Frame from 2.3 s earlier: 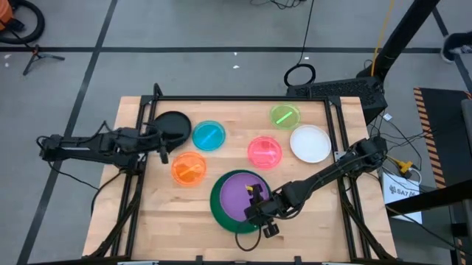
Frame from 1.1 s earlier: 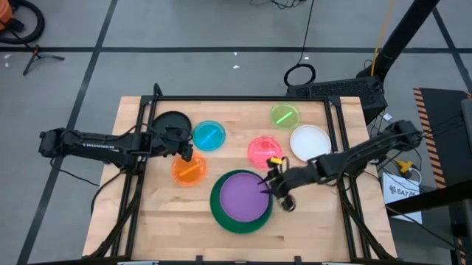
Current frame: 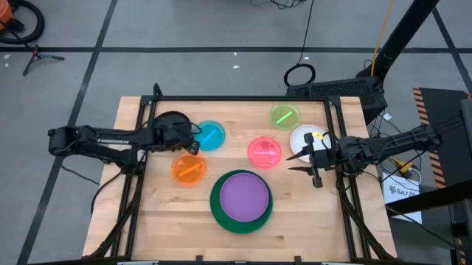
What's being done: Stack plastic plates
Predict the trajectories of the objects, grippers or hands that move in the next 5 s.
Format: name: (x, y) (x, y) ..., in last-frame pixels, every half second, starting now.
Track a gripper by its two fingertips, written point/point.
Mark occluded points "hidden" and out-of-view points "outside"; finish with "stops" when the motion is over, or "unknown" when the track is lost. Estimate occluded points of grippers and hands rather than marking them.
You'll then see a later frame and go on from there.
robot's left gripper: (190, 138)/(195, 141) (179, 139)/(183, 142) (182, 140)/(187, 142) (185, 140)/(189, 143) (185, 138)/(190, 141) (185, 138)/(190, 141) (185, 138)/(190, 141) (185, 138)/(190, 141) stops

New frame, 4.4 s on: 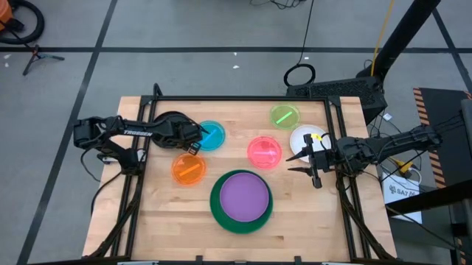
black plate: (170, 130) (168, 131) (166, 131) (169, 127) (196, 128) (222, 148) (238, 177) (244, 191) (244, 194) stops
robot's left gripper: (182, 139)/(187, 142) (183, 140)/(187, 142) (184, 140)/(185, 140) (184, 142)/(184, 142) (205, 142)/(205, 142) (231, 174)/(231, 174) (239, 203)/(239, 203) (239, 207)/(238, 209) (239, 207)/(239, 209) (240, 202)/(239, 208) (235, 192)/(233, 199)
robot's right gripper: (288, 169)/(287, 161) (288, 169)/(287, 161) (288, 169)/(287, 161) (288, 169)/(287, 162) (288, 168)/(287, 160) (288, 168)/(287, 160) (287, 166)/(286, 159) (287, 166)/(286, 159) (287, 166)/(286, 159) (287, 166)/(286, 159) (286, 157)/(286, 150)

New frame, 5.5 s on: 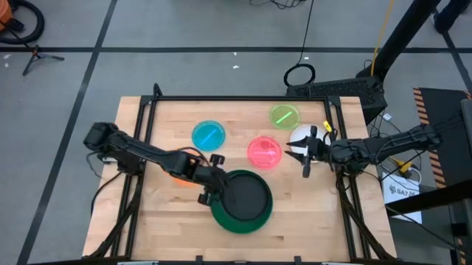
white plate: (310, 144) (310, 144) (310, 144) (310, 144) (310, 144) (310, 144) (311, 144) (312, 144) (299, 144) (271, 152) (243, 172)
robot's left gripper: (225, 181)/(223, 187) (218, 169)/(216, 176) (206, 159)/(205, 163) (200, 152)/(199, 156) stops
robot's right gripper: (285, 151)/(287, 144) (279, 146)/(281, 141) (277, 149)/(281, 145) (295, 160)/(300, 158) (295, 156)/(299, 153) (291, 152)/(296, 149) (293, 154)/(297, 152) (294, 153)/(295, 153) (291, 156)/(291, 156) (259, 165)/(259, 165) (239, 197)/(239, 197)

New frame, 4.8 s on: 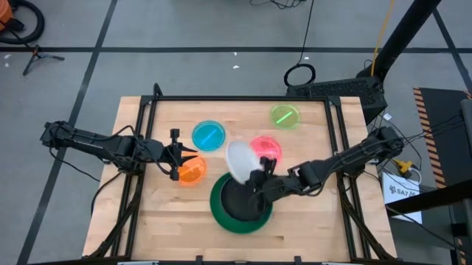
white plate: (244, 163) (240, 185) (242, 194) stops
robot's left gripper: (198, 152)/(198, 156) (198, 152)/(198, 156) (198, 152)/(198, 156) (198, 153)/(199, 157) (203, 159)/(204, 163) (203, 165)/(205, 168) (206, 150)/(207, 153) (213, 146)/(215, 148) (215, 145)/(218, 152) (216, 143)/(220, 150) (213, 145)/(217, 152)
robot's right gripper: (242, 183)/(242, 183) (243, 205)/(243, 205) (245, 211)/(245, 207) (249, 209)/(249, 204) (260, 182)/(259, 177) (261, 163)/(261, 159) (264, 138)/(264, 134) (264, 132)/(265, 128) (272, 125)/(273, 121) stops

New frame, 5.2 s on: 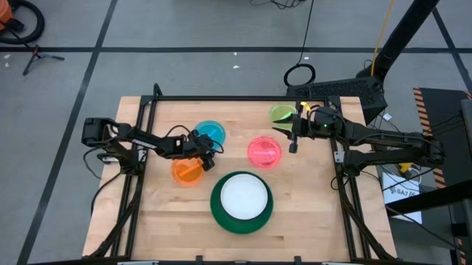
robot's left gripper: (212, 146)/(215, 153) (213, 147)/(217, 154) (214, 149)/(216, 152) (217, 152)/(218, 154) (221, 152)/(222, 154) (221, 152)/(221, 155) (219, 148)/(221, 157) (218, 151)/(220, 159) stops

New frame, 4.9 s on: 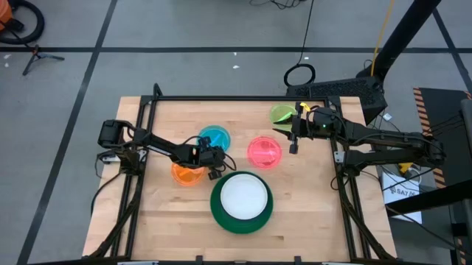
translucent blue plate: (214, 141) (214, 141) (213, 140) (214, 141) (220, 146) (226, 151) (237, 178) (242, 189) (245, 194) stops
robot's left gripper: (219, 154)/(220, 157) (218, 154)/(219, 157) (218, 153)/(219, 156) (219, 155)/(219, 155) (222, 156)/(222, 156) (225, 168)/(225, 168) (232, 195)/(232, 196) (235, 205)/(235, 206) (236, 207)/(236, 210) (227, 197)/(225, 202) (213, 173)/(212, 178)
robot's right gripper: (273, 127)/(274, 123) (273, 127)/(274, 123) (273, 127)/(274, 123) (273, 128)/(274, 124) (276, 134)/(277, 130) (281, 139)/(281, 135) (280, 139)/(281, 135) (280, 139)/(281, 135) (280, 139)/(281, 135) (276, 140)/(277, 136) (273, 143)/(276, 141)

